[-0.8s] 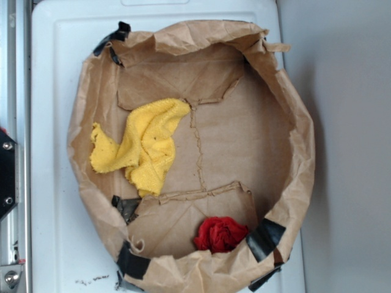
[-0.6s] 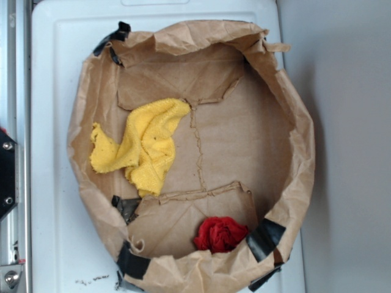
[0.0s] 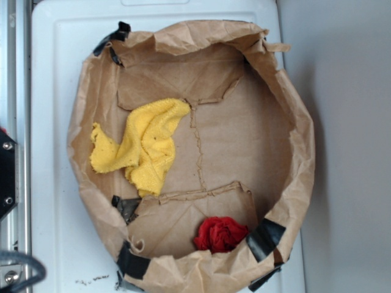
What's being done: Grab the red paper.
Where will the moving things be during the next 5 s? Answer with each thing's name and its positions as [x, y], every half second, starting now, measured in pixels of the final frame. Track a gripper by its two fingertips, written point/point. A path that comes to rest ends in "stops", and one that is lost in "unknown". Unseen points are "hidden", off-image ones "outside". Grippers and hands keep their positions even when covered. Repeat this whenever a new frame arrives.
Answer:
black robot gripper: outside outside outside outside [167, 79]/[235, 153] [155, 97]/[225, 157] [143, 114]/[216, 162] [159, 150]/[225, 194] [174, 186]/[234, 226] [163, 187]/[222, 226] [161, 191]/[220, 229]

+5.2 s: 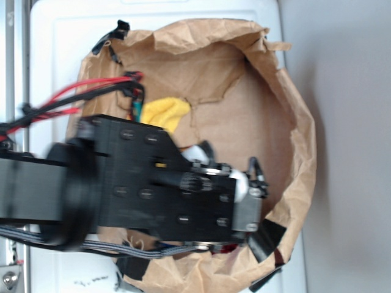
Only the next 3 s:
crumpled red paper: [221, 235] [221, 235] [221, 235] hidden [191, 233] [223, 215] hidden
black robot gripper: [170, 195]/[230, 232] [188, 209]/[244, 241] [184, 225]/[230, 248] [178, 226]/[212, 246] [177, 219]/[206, 237] [204, 189]/[236, 208] [199, 166]/[235, 188]

